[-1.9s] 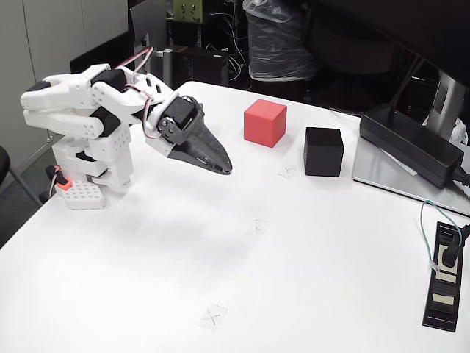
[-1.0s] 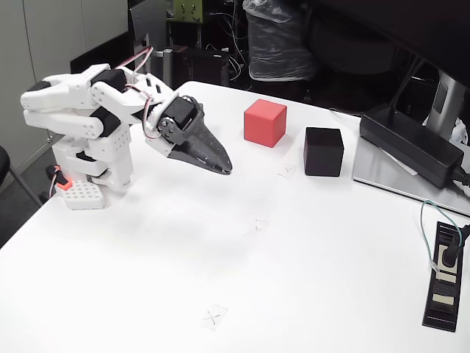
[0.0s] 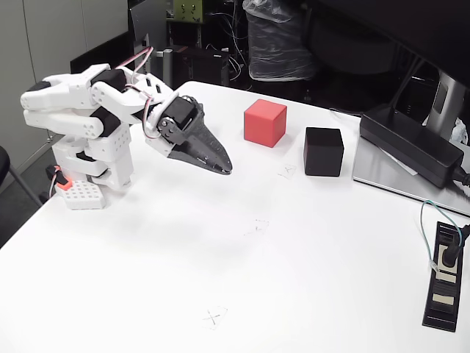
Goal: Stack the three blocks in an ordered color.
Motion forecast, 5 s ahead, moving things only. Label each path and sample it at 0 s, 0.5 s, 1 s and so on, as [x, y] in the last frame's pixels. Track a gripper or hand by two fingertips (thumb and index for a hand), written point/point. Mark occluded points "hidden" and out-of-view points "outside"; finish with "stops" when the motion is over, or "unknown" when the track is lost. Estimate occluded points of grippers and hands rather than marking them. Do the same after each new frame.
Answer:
gripper: [232, 172]/[232, 172] [235, 160]/[236, 159] [225, 102]/[226, 100] [213, 70]/[223, 47] [216, 80]/[235, 62] [195, 85]/[210, 72] [181, 115]/[188, 106] [180, 118]/[186, 109] [181, 117]/[189, 103] [178, 129]/[185, 114] [186, 135]/[191, 121]

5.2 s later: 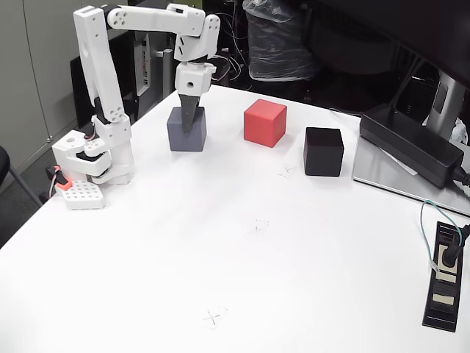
gray cube: [187, 129] [215, 88] [245, 77] [261, 81] [257, 92] [250, 94] [250, 94] [249, 94] [250, 94] [256, 92] [263, 90]
red cube: [265, 123] [265, 123] [265, 123] [266, 122] [268, 121] [268, 121] [268, 121] [268, 121] [269, 120] [272, 120] [274, 119]
gripper: [188, 134]/[193, 122] [215, 95]/[224, 81] [242, 80]/[251, 64] [258, 89]/[267, 73] [257, 100]/[267, 84] [256, 97]/[271, 75] [256, 97]/[272, 73] [256, 97]/[272, 73] [258, 99]/[267, 83] [262, 92]/[271, 77] [273, 95]/[282, 79]

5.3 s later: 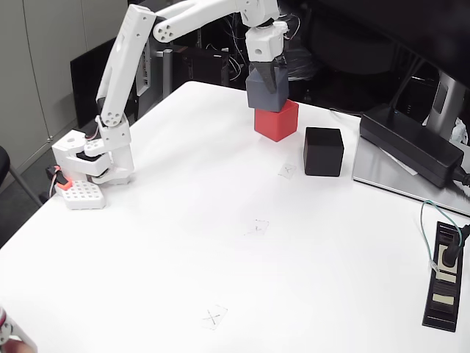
black cube: [323, 152] [323, 152] [323, 152] [323, 152] [323, 152] [318, 150] [317, 144] [329, 84] [314, 21] [286, 32] [267, 48]
human hand: [1, 352]/[12, 342] [4, 352]/[23, 323] outside outside outside outside outside outside outside outside outside
gripper: [275, 96]/[285, 80] [274, 97]/[288, 73] [289, 98]/[308, 73] [301, 113]/[344, 92] [292, 145]/[341, 139] [299, 152]/[336, 147] [302, 149]/[333, 143] [315, 91]/[340, 73] [301, 27]/[315, 3] [267, 33]/[283, 11] [258, 55]/[276, 35]

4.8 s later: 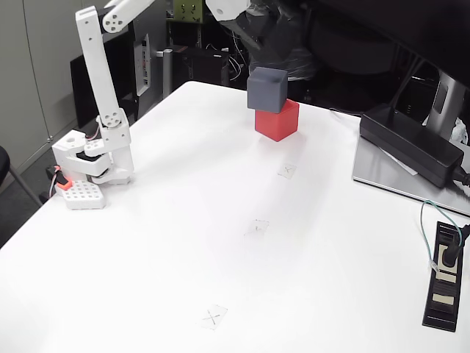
black cube: [270, 37] [265, 49] [262, 50] [259, 52] [260, 53] [265, 54] [266, 56] [268, 60] stops
gripper: [262, 47]/[278, 25] [257, 57]/[274, 37] [243, 54]/[257, 35] [249, 58]/[264, 38] [252, 63]/[268, 43] [258, 61]/[273, 41] [258, 60]/[276, 36] [259, 60]/[278, 36] [284, 63]/[308, 39] [284, 92]/[284, 92] [257, 136]/[257, 136]

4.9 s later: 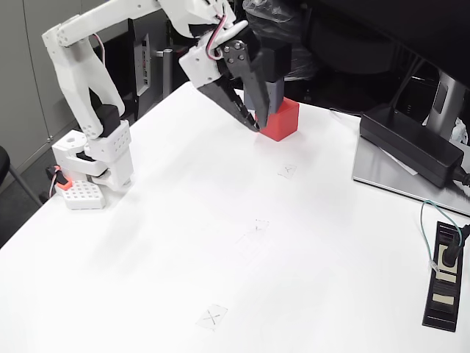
gripper: [261, 130]/[261, 130] [235, 177]/[235, 177] [230, 178]/[230, 178] [232, 173]/[232, 173] [232, 172]/[232, 172] [232, 172]/[232, 172] [239, 158]/[239, 158] stops

